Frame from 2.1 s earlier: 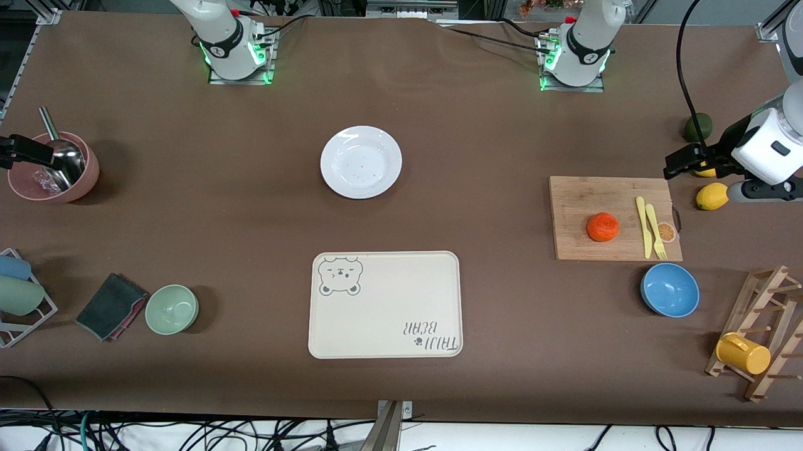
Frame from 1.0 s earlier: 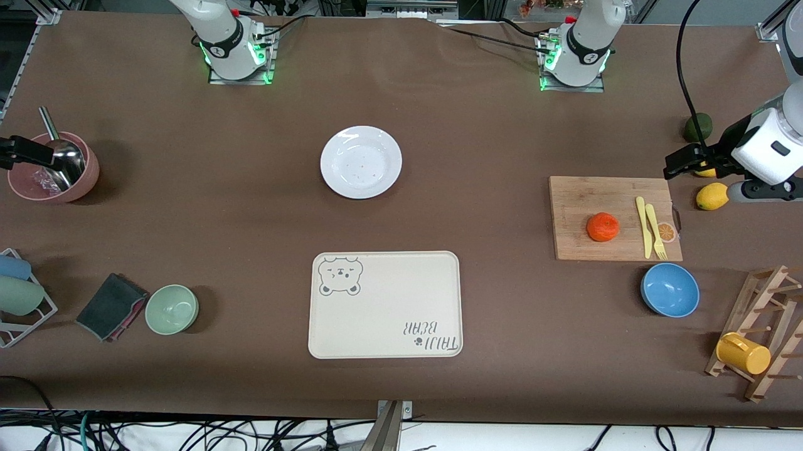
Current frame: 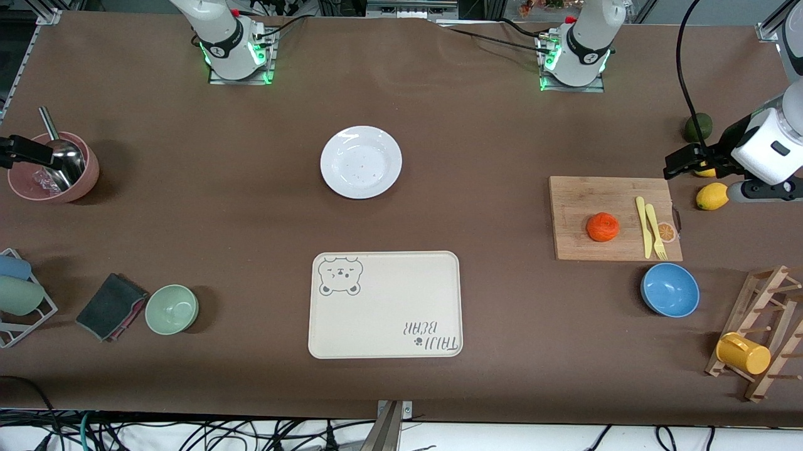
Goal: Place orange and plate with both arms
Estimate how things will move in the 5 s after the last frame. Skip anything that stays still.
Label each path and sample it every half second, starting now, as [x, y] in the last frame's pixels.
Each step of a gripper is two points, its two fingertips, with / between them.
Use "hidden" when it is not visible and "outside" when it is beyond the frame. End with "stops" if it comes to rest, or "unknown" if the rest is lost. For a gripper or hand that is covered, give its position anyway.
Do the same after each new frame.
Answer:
orange: [602, 227] [602, 227] [602, 227] [602, 227] [602, 227] [602, 227] [602, 227] [602, 227] [602, 227] [601, 227] [523, 219]
robot's left gripper: [667, 174]/[715, 173] [667, 174]/[715, 173] [667, 174]/[715, 173] [667, 174]/[715, 173] [667, 174]/[715, 173] [661, 180]/[708, 178] [616, 226]/[654, 225] [601, 231]/[635, 230] [590, 227]/[622, 226] [589, 226]/[614, 225] [521, 227]/[547, 222]

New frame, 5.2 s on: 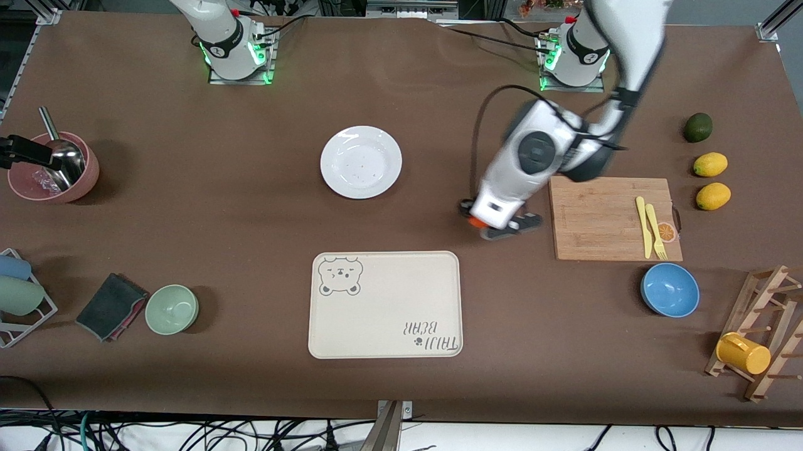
orange: [482, 215] hidden hidden [364, 155] stops
robot's left gripper: [467, 213]/[493, 207] [371, 166]/[394, 158] [347, 154]/[373, 146] [381, 189]/[413, 176] [513, 244]/[550, 234] [617, 260]/[654, 252] [670, 258]/[709, 246] [663, 201]/[707, 191] [664, 170]/[710, 163] [663, 169]/[710, 168] [690, 169]/[740, 171]

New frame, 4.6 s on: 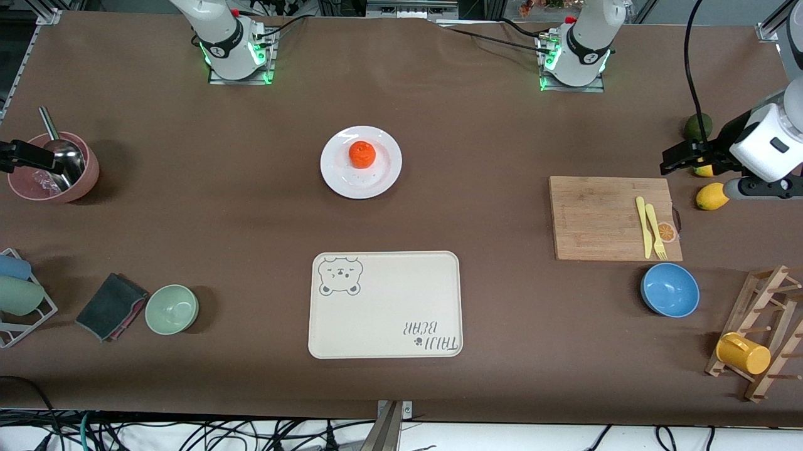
robot's left gripper: [665, 169]/[713, 170] [689, 169]/[739, 171] [685, 173]/[735, 175] stops
robot's right gripper: [15, 168]/[60, 169] [18, 170]/[63, 171] [72, 198]/[112, 194] [99, 213]/[136, 208] [203, 233]/[226, 226] [270, 224]/[286, 215] [307, 188]/[323, 176] [316, 170]/[329, 159] [324, 166]/[333, 158] stops

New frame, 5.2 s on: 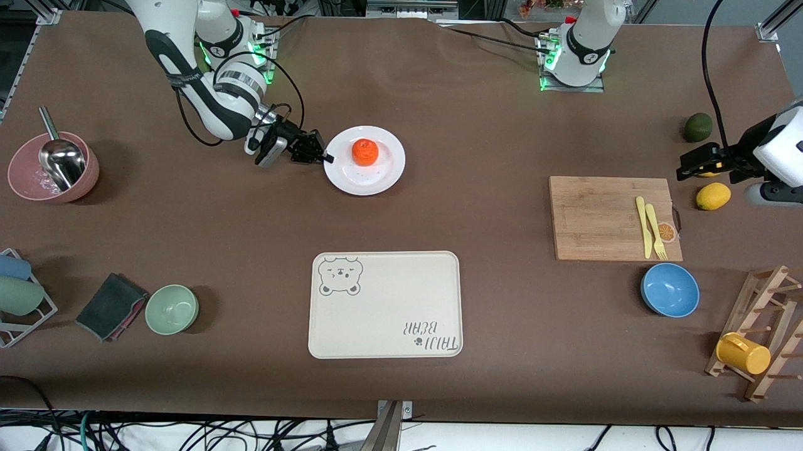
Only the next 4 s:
orange: [365, 152] [365, 159] [363, 199] [354, 257] [355, 293] [363, 294] stops
white plate: [365, 160] [364, 168] [359, 210] [349, 269] [349, 305] [358, 305] stops
robot's right gripper: [331, 162]/[333, 161] [332, 164]/[333, 163] [324, 204]/[324, 204] [312, 266]/[313, 265] [313, 295]/[313, 295] [320, 295]/[323, 296] [262, 311]/[279, 305] [150, 268]/[171, 252] [62, 192]/[99, 183]

